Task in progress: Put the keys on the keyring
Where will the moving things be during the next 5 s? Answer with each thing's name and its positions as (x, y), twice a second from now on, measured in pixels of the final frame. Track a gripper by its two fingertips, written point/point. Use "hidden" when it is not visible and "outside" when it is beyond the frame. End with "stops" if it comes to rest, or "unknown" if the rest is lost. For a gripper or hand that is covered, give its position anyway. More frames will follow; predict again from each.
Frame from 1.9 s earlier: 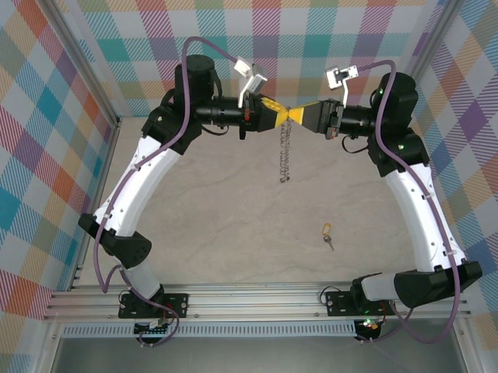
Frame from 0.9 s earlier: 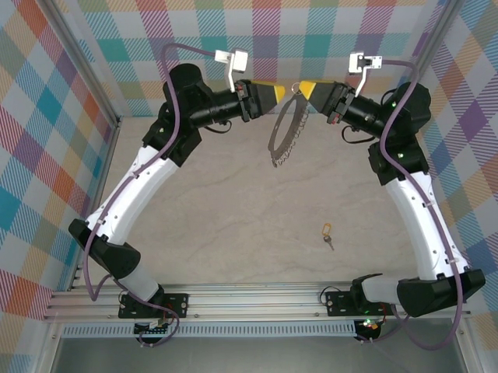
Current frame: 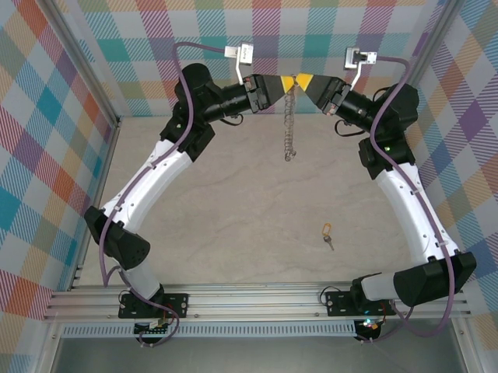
large metal keyring with small rings: (290, 119) (286, 119) (289, 116) (290, 120) (290, 119) (290, 118) (288, 118) (287, 120) (289, 127) (286, 124) (285, 134)
robot's left gripper: (290, 80)/(293, 81) (292, 81)/(295, 82) (289, 80)/(292, 80) (284, 79)/(288, 79) (286, 78)/(288, 78) (289, 79)/(291, 79) (291, 79)/(292, 79) (293, 85)/(294, 85) (294, 88)/(294, 88) (291, 92)/(291, 92) (292, 107)/(292, 107)
robot's right gripper: (298, 77)/(298, 77) (297, 79)/(297, 79) (297, 81)/(297, 81) (298, 82)/(298, 82) (298, 82)/(298, 82) (298, 81)/(298, 81) (298, 81)/(298, 81) (298, 81)/(298, 81) (300, 81)/(301, 83) (319, 92)/(321, 92) (310, 102)/(310, 101)

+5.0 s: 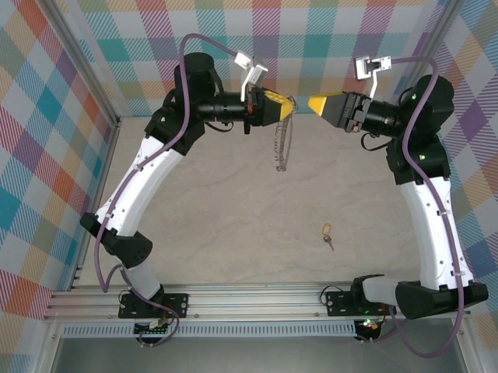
large metal keyring with small rings: (285, 134) (289, 137) (291, 139) (287, 139) (289, 145) (290, 140) (291, 130) (292, 121) (293, 113) (293, 111) (297, 116)
robot's left gripper: (292, 107)/(292, 107) (293, 109)/(293, 109) (293, 108)/(293, 109) (294, 107)/(294, 107) (296, 107)/(296, 107) (288, 93)/(293, 98) (284, 81)/(287, 84) (286, 73)/(287, 74) (289, 74)/(290, 76) (293, 78)/(295, 79) (297, 76)/(298, 77)
robot's right gripper: (310, 102)/(310, 100) (300, 104)/(300, 103) (296, 106)/(296, 106) (297, 105)/(297, 105) (297, 105)/(297, 105) (298, 103)/(298, 103) (303, 88)/(303, 88) (305, 76)/(305, 76) stops

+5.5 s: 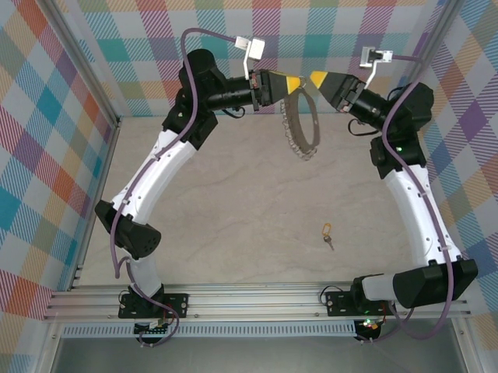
large metal keyring with small rings: (300, 120) (294, 129) (288, 137) (294, 135) (293, 143) (294, 130) (296, 112) (296, 107) (296, 109) stops
robot's left gripper: (299, 81)/(299, 81) (295, 98)/(295, 98) (294, 105)/(294, 106) (294, 105)/(294, 106) (294, 106)/(294, 107) (274, 88)/(281, 91) (282, 74)/(284, 74) (294, 72)/(295, 72) (298, 72)/(299, 72) (301, 72)/(302, 72) (302, 77)/(302, 77)
robot's right gripper: (313, 75)/(313, 76) (317, 86)/(317, 84) (305, 96)/(305, 94) (299, 103)/(298, 102) (297, 105)/(297, 105) (300, 95)/(300, 95) (307, 75)/(307, 75) (308, 68)/(308, 68) (308, 67)/(308, 67) (307, 67)/(307, 67) (308, 72)/(308, 73)

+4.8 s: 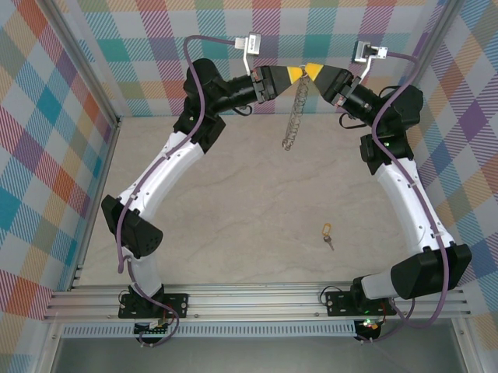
large metal keyring with small rings: (296, 110) (302, 113) (290, 141) (292, 137) (292, 137) (282, 148) (271, 143) (276, 141) (278, 145) (273, 143) (277, 145)
robot's left gripper: (302, 72)/(302, 72) (299, 86)/(299, 86) (293, 105)/(293, 106) (295, 109)/(295, 109) (294, 109)/(294, 109) (274, 114)/(274, 114) stops
robot's right gripper: (307, 67)/(307, 67) (320, 79)/(321, 80) (310, 95)/(310, 94) (300, 104)/(300, 103) (307, 102)/(309, 102) (317, 150)/(323, 155) (329, 218)/(335, 225) (329, 230)/(335, 237) (327, 229)/(332, 235) stops

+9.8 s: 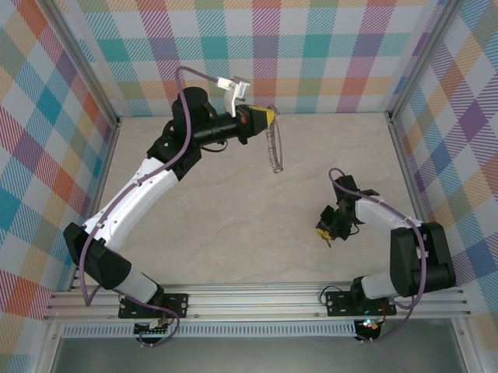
key with yellow tag: (324, 235) (324, 235) (322, 234) (311, 226) (300, 218) stops
robot's right gripper: (320, 231)/(323, 234) (320, 228)/(330, 236) (315, 225)/(324, 231) (304, 219)/(307, 222) (295, 203)/(305, 210) (291, 207)/(300, 213) (291, 212)/(299, 216) (294, 213)/(296, 215) (296, 216)/(296, 216) (297, 209)/(297, 209) (297, 213)/(304, 215)

